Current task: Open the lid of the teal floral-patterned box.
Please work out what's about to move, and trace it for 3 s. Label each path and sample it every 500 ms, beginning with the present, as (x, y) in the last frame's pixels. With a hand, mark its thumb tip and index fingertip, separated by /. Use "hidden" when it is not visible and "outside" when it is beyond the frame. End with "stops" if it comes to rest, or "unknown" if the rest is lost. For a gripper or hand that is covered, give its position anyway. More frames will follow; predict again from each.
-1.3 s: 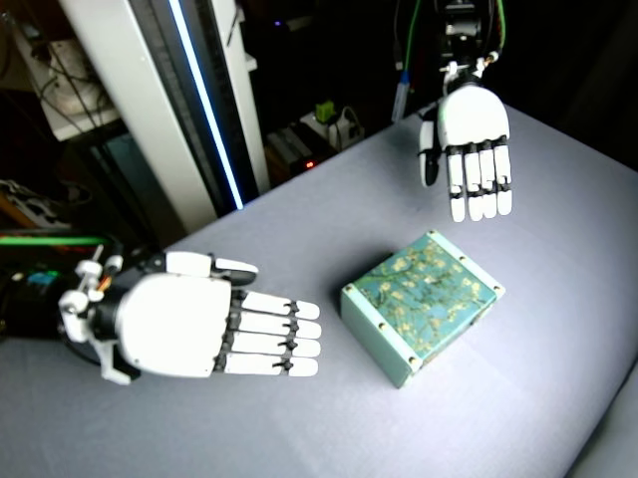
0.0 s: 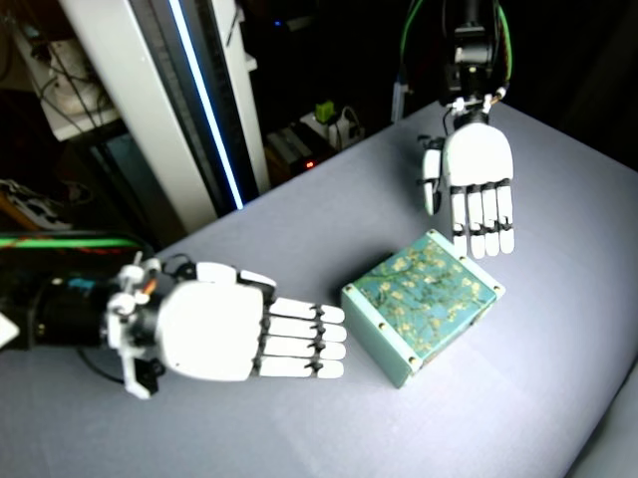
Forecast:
teal floral-patterned box: (421, 307) (419, 308) (419, 308) (425, 308) (434, 313) (445, 319) (456, 325)
left robot hand: (274, 288)/(343, 316) (281, 288)/(345, 316) (284, 290)/(348, 320) (296, 274)/(358, 307) (309, 266)/(376, 304) (322, 268)/(397, 310) (334, 270)/(418, 316)
right robot hand: (432, 213)/(461, 256) (420, 218)/(446, 257) (416, 217)/(444, 255) (416, 210)/(446, 248) (421, 207)/(460, 246) (431, 209)/(481, 247) (441, 211)/(503, 249)

